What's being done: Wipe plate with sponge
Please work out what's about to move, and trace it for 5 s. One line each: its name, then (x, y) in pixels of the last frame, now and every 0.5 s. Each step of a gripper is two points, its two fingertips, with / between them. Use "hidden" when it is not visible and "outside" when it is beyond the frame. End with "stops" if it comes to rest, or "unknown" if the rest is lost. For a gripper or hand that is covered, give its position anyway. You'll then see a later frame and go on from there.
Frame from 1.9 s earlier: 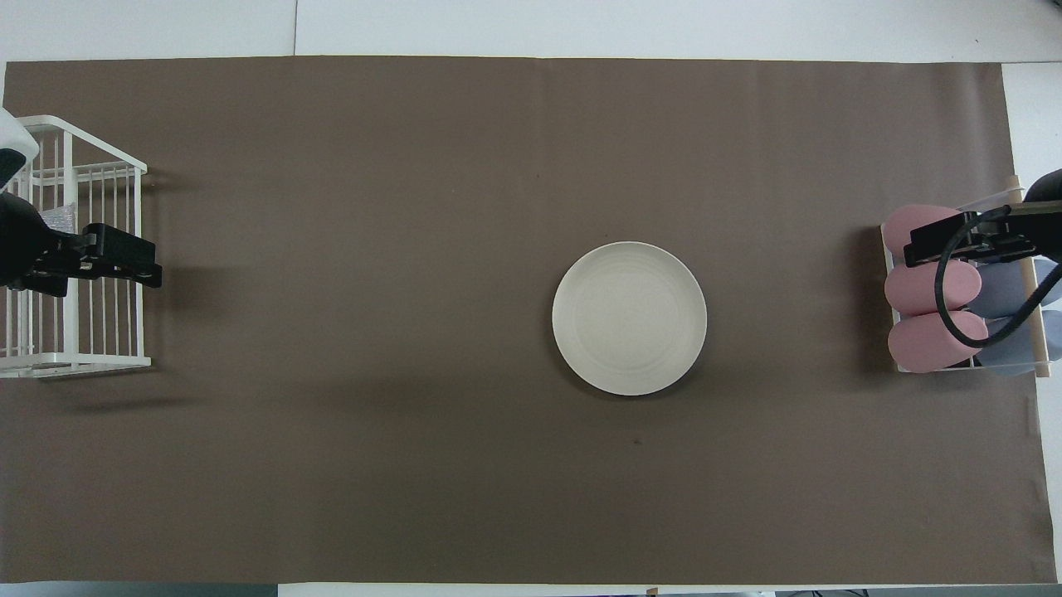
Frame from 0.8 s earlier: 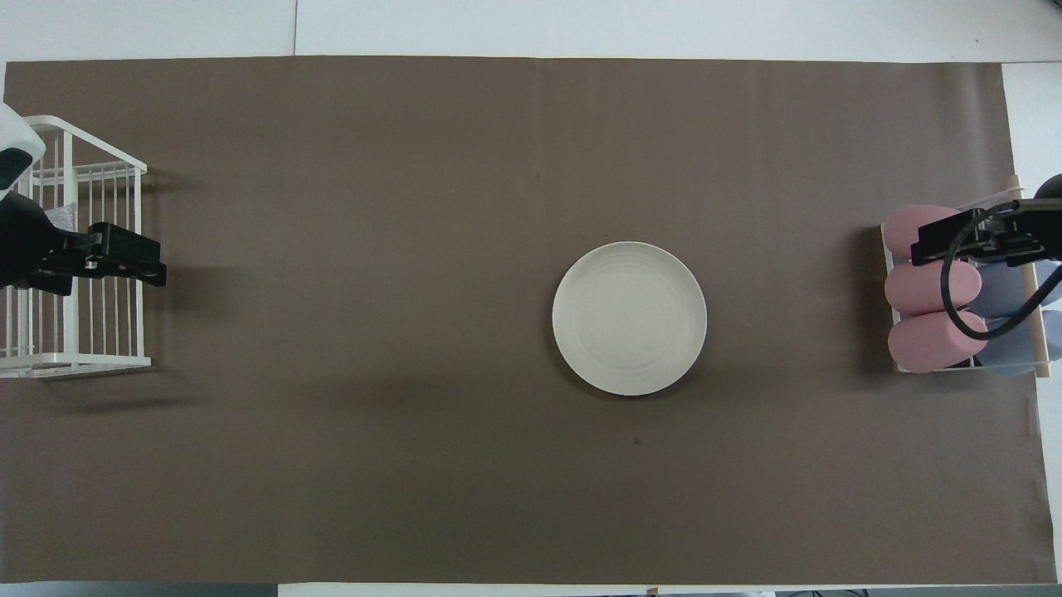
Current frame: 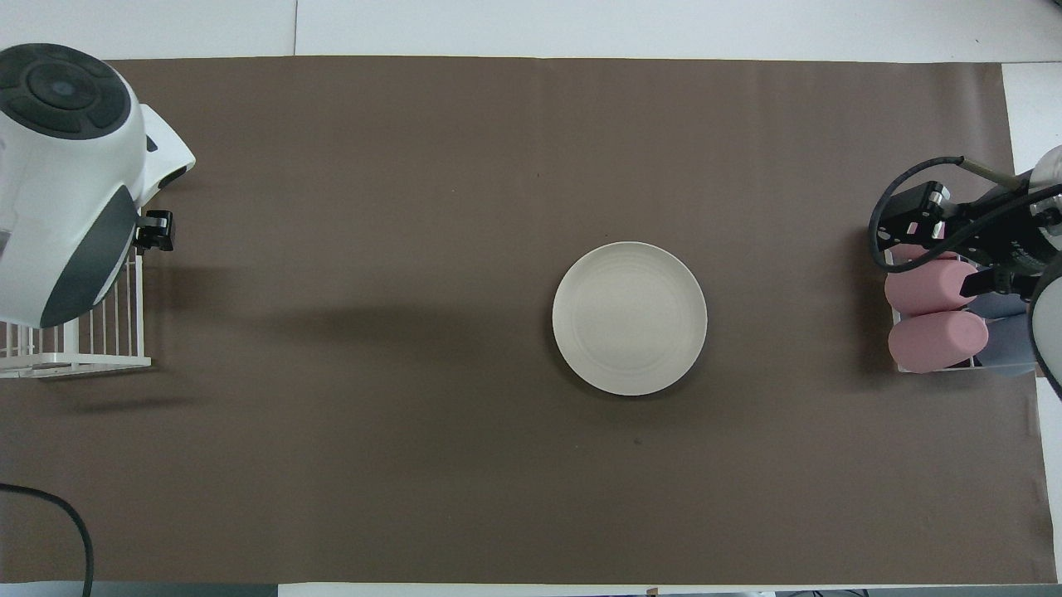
silver mesh sponge: hidden hidden hidden hidden hidden (68, 221) (265, 211) (358, 235) (422, 232) (467, 253) (473, 265)
robot's left gripper: (133, 246)/(34, 234) (120, 227)/(31, 211) (97, 231)/(13, 219) (61, 230)/(45, 228) (53, 213)/(48, 213) (161, 205)/(156, 207) (252, 187)/(249, 189) (340, 214)/(339, 217) (443, 226)/(442, 228) (453, 235)/(453, 238) (456, 241)/(455, 244)
robot's right gripper: (962, 283)/(877, 244) (885, 310)/(830, 235) (843, 311)/(806, 227) (766, 313)/(744, 226) (651, 308)/(644, 222) (578, 289)/(581, 203) (558, 303)/(558, 216) (543, 319)/(542, 234) (533, 318)/(532, 234) (507, 307)/(506, 223) (497, 307)/(494, 227)

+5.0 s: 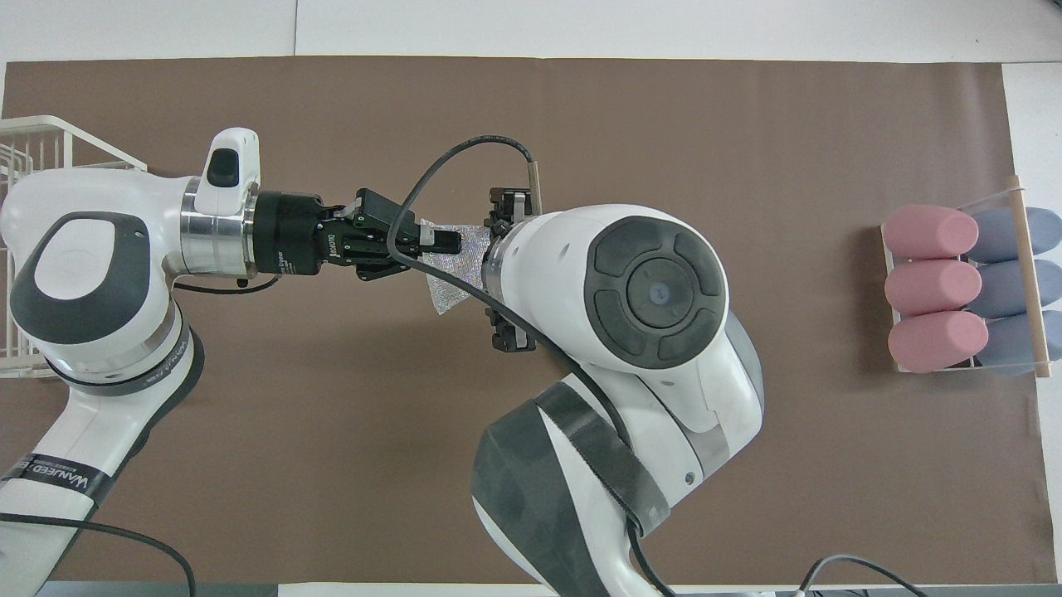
silver mesh sponge: (473, 265) (473, 272) (478, 277) (544, 284) (591, 299) (607, 313) (626, 310) (628, 311) (623, 315) (586, 322) (612, 312)
robot's left gripper: (456, 242)/(455, 244) (458, 249)/(457, 251) (466, 253)/(464, 262) (455, 252)/(436, 286) (390, 263)/(356, 283) (296, 271)/(243, 277) (227, 276)/(162, 276) stops
robot's right gripper: (497, 308)/(495, 227) (491, 271)/(491, 255) (495, 270)/(494, 259) (540, 281)/(540, 271) (621, 292)/(620, 283) (613, 311)/(612, 303) (629, 308)/(626, 300) (675, 302)/(672, 294) (631, 310)/(628, 302) (592, 320)/(589, 312) (650, 301)/(647, 294)

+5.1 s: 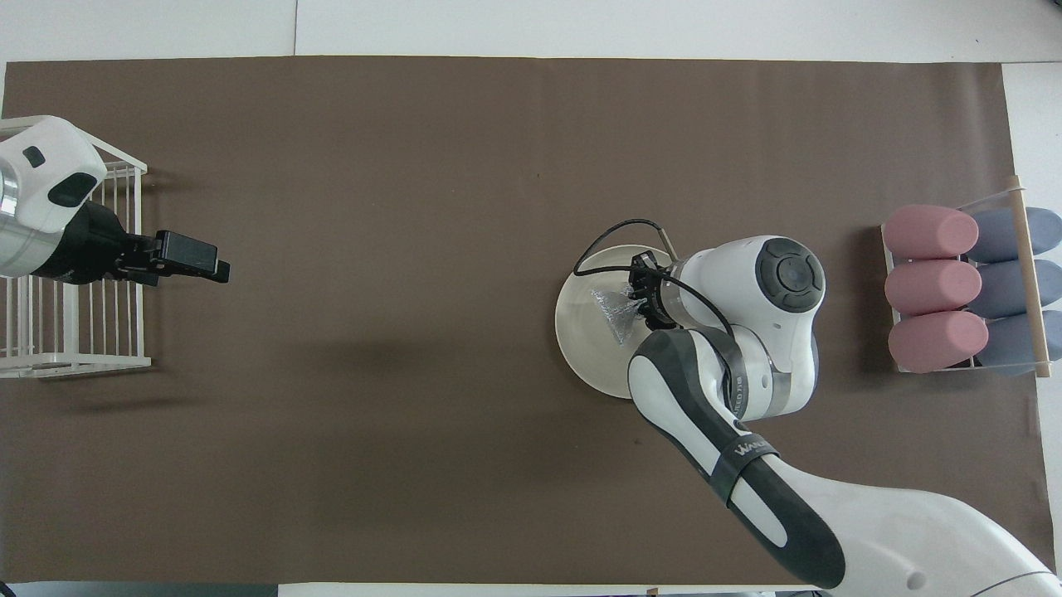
silver mesh sponge: (619, 310) (625, 307) (586, 312) (545, 295) (529, 297) (490, 326) (488, 325) (488, 324) (491, 319) (495, 317) (469, 317)
robot's left gripper: (221, 272)/(155, 276) (221, 272)/(155, 277) (221, 272)/(155, 277) (238, 269)/(178, 278) (329, 272)/(298, 290) (480, 285)/(447, 299) (480, 287)/(447, 297) (482, 294)/(451, 302) (480, 305)/(478, 305) (477, 303)/(475, 304) (452, 300)/(450, 301)
robot's right gripper: (655, 299)/(652, 292) (630, 309)/(627, 302) (601, 316)/(599, 308) (562, 297)/(560, 288) (553, 297)/(551, 288) (520, 323)/(519, 313) (514, 324)/(513, 314) (514, 323)/(513, 313) (515, 321)/(515, 311) (529, 324)/(525, 282) (691, 296)/(652, 225)

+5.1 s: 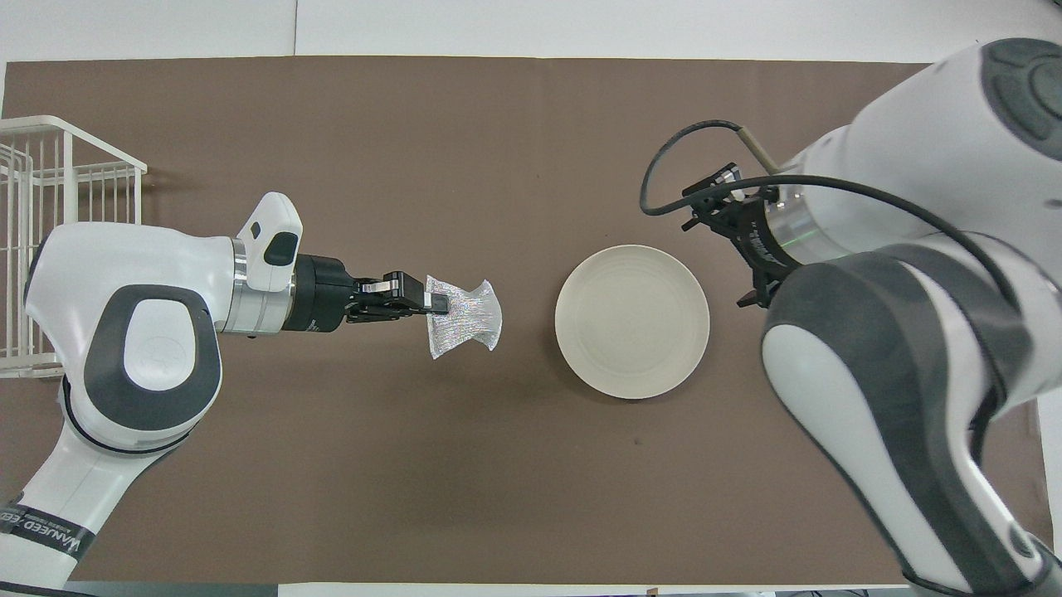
silver mesh sponge: (463, 317) (403, 317) (317, 309) (266, 303) (223, 303) hidden hidden hidden hidden hidden hidden
robot's left gripper: (445, 302)/(443, 302) (387, 301)/(385, 302) (304, 289)/(301, 290) (246, 282)/(242, 282) (191, 271)/(187, 271) (108, 258)/(104, 258) (31, 211)/(26, 210) (18, 196)/(13, 195) (42, 207)/(38, 206) (56, 210)/(46, 209) (89, 209)/(26, 204)
robot's right gripper: (732, 295)/(685, 226) (923, 322)/(845, 271) (989, 340)/(903, 307) (988, 339)/(903, 311) (1006, 308)/(920, 297) (1017, 276)/(934, 271) (1042, 269)/(956, 264) (1043, 270)/(958, 264) (1036, 266)/(950, 262) stops

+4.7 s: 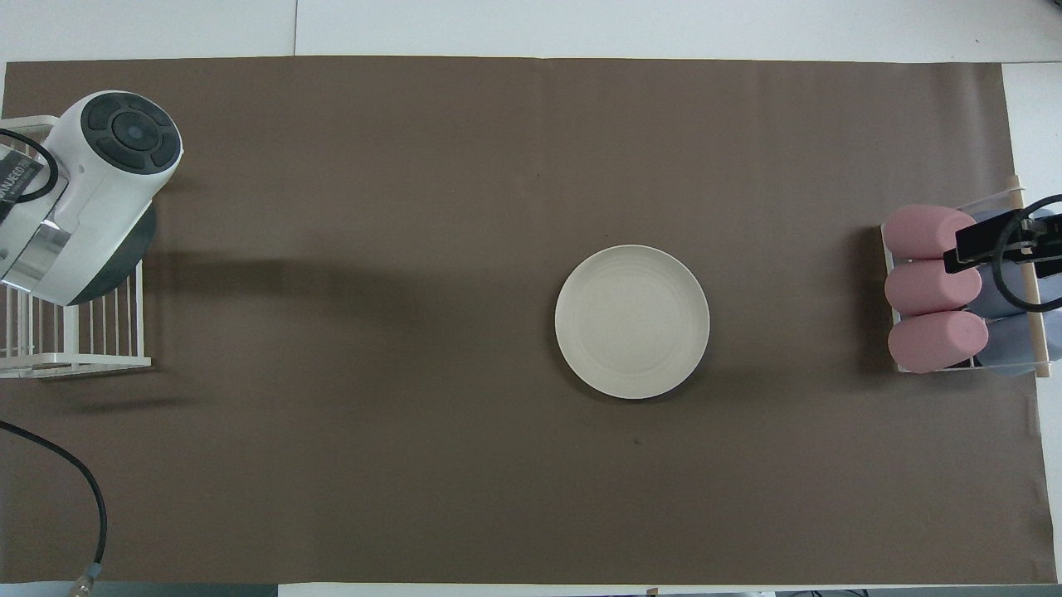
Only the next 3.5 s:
robot's left gripper: (68, 211)/(42, 209) (98, 209)/(21, 203) (138, 195)/(49, 201) (152, 182)/(67, 208) (142, 209)/(53, 236) (116, 257)/(16, 270) (123, 281)/(25, 291) (136, 279)/(41, 288)

